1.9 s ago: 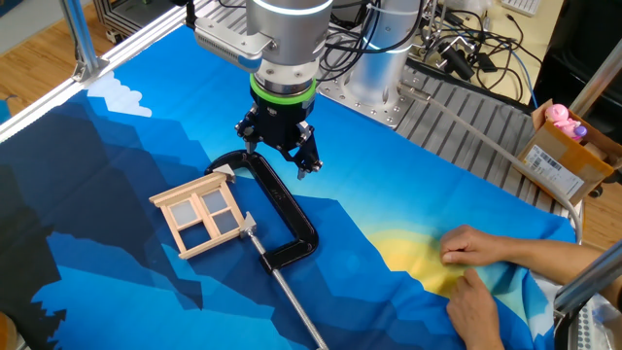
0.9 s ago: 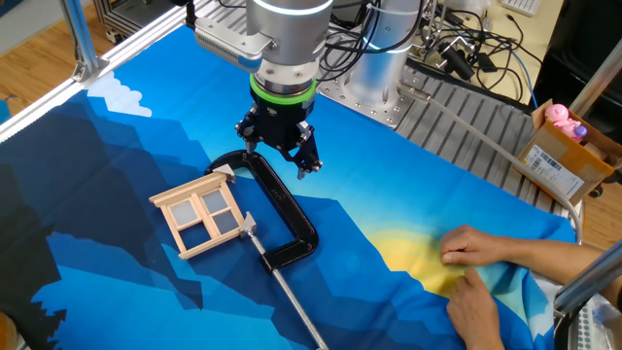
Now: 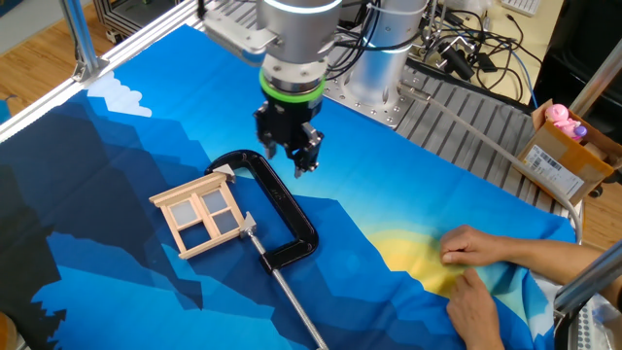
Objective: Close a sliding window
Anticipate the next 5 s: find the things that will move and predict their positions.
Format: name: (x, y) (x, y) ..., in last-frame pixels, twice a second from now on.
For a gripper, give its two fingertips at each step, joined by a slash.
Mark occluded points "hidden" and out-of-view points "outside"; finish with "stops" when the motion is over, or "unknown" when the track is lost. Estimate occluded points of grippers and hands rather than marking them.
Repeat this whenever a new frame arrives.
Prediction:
black robot gripper: (269, 158)/(297, 177) (278, 162)/(296, 173) (288, 165)/(294, 169) (285, 168)/(289, 171) (256, 182)/(259, 184) (228, 185)/(232, 187) (206, 185)/(210, 187) (193, 186)/(197, 188) stops

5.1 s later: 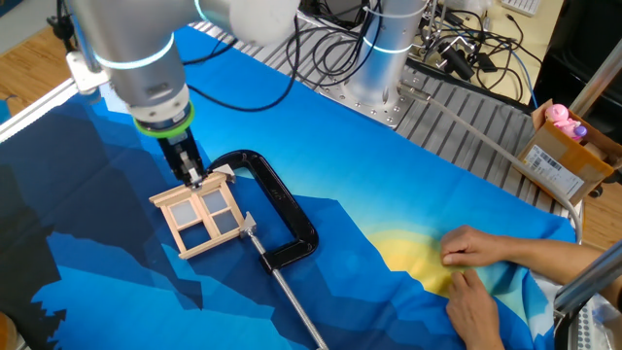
black robot gripper: (194, 190)/(198, 192) (194, 199)/(197, 200) (193, 207)/(197, 209) (185, 210)/(189, 212) (182, 211)/(186, 213) (183, 215)/(187, 217) (185, 218)/(189, 219) stops

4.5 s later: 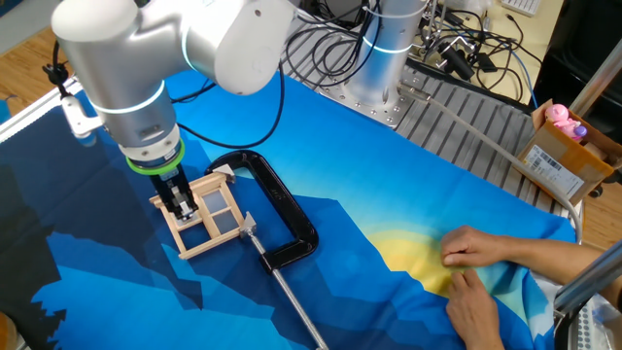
wooden sliding sash with frosted pane: (184, 213) (184, 213) (184, 213) (184, 213) (184, 213) (185, 214) (185, 216) (187, 219) (189, 224) (191, 229) (192, 231)
black robot gripper: (185, 219)/(189, 220) (186, 219)/(190, 220) (187, 220)/(191, 221) (187, 220)/(191, 221) (188, 220)/(192, 221) (190, 221)/(193, 222) (192, 222)/(196, 223) (195, 225)/(199, 226) (199, 229)/(203, 230) (204, 233)/(208, 234) (207, 235)/(211, 236)

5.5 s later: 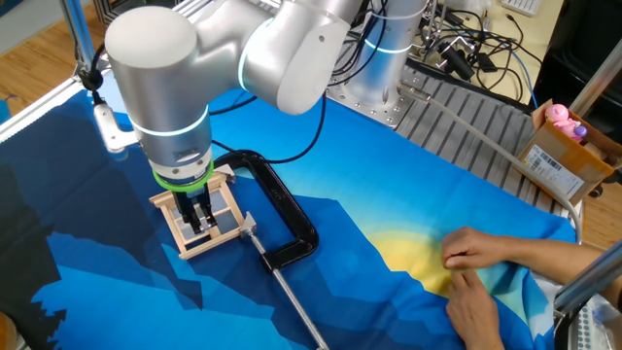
black robot gripper: (201, 227)/(205, 228) (203, 229)/(207, 230) (205, 233)/(209, 234) (209, 239)/(213, 240) (207, 237)/(211, 238) (201, 233)/(205, 234) (199, 220)/(203, 221) (200, 213)/(204, 214) stops

